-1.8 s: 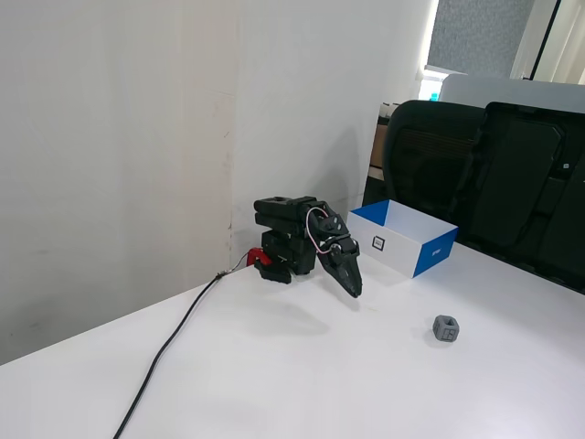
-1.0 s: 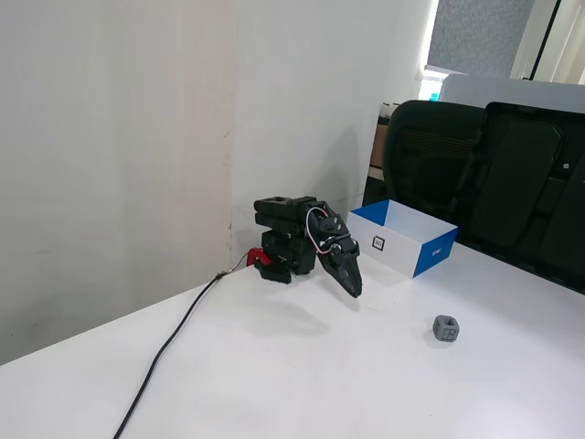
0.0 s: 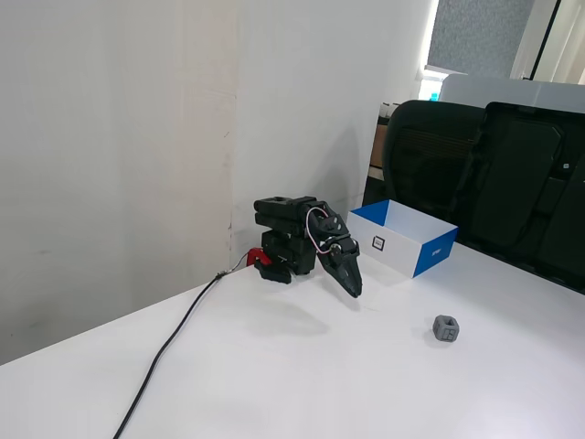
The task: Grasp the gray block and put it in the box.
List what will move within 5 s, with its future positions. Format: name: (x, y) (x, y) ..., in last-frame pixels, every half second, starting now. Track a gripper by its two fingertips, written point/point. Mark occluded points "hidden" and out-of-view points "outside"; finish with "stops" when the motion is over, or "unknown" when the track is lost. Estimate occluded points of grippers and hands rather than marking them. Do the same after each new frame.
black robot gripper: (356, 297)/(360, 294) (357, 297)/(361, 294) (356, 296)/(361, 294) (355, 295)/(360, 293) (366, 297)/(372, 296) (387, 306)/(394, 306) (407, 313)/(418, 312) (418, 315)/(443, 315) (427, 318)/(463, 320) (430, 328)/(468, 331) (441, 327)/(475, 329)

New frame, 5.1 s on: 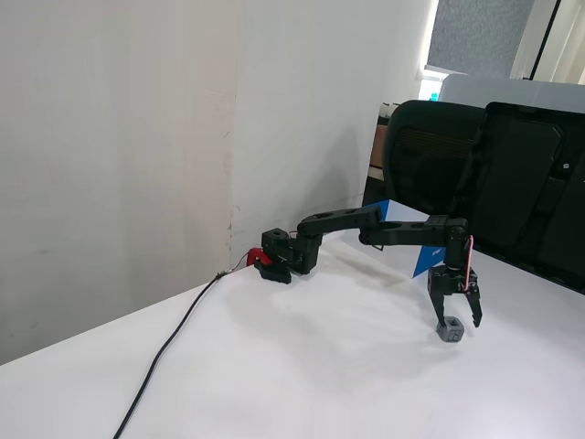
gray block: (451, 329) (451, 329) (451, 329) (446, 328) (441, 327) (442, 314) (457, 253) (427, 227) (404, 219) (399, 215) (400, 235)
black robot gripper: (443, 327)/(476, 327) (443, 326)/(477, 326) (440, 328)/(473, 330) (433, 330)/(461, 332) (429, 331)/(453, 332) (429, 317)/(453, 319) (446, 262)/(468, 258) (417, 235)/(435, 229) (395, 227)/(410, 221) (391, 223)/(404, 218) (393, 221)/(409, 213)

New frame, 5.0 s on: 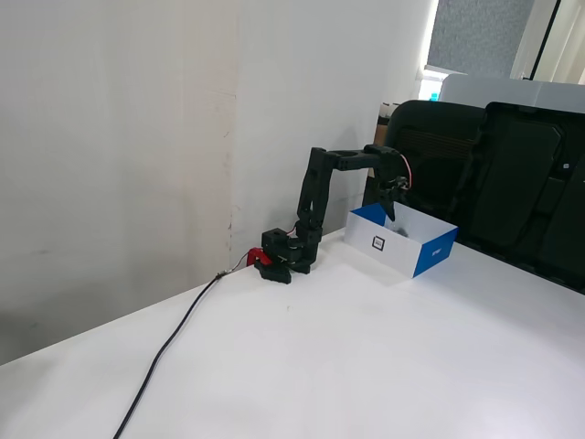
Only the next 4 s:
black robot gripper: (393, 221)/(409, 213) (403, 223)/(410, 218) (420, 236)/(426, 233) (412, 271)/(419, 269) (390, 288)/(395, 286) (374, 294)/(378, 292) (370, 290)/(375, 286) stops

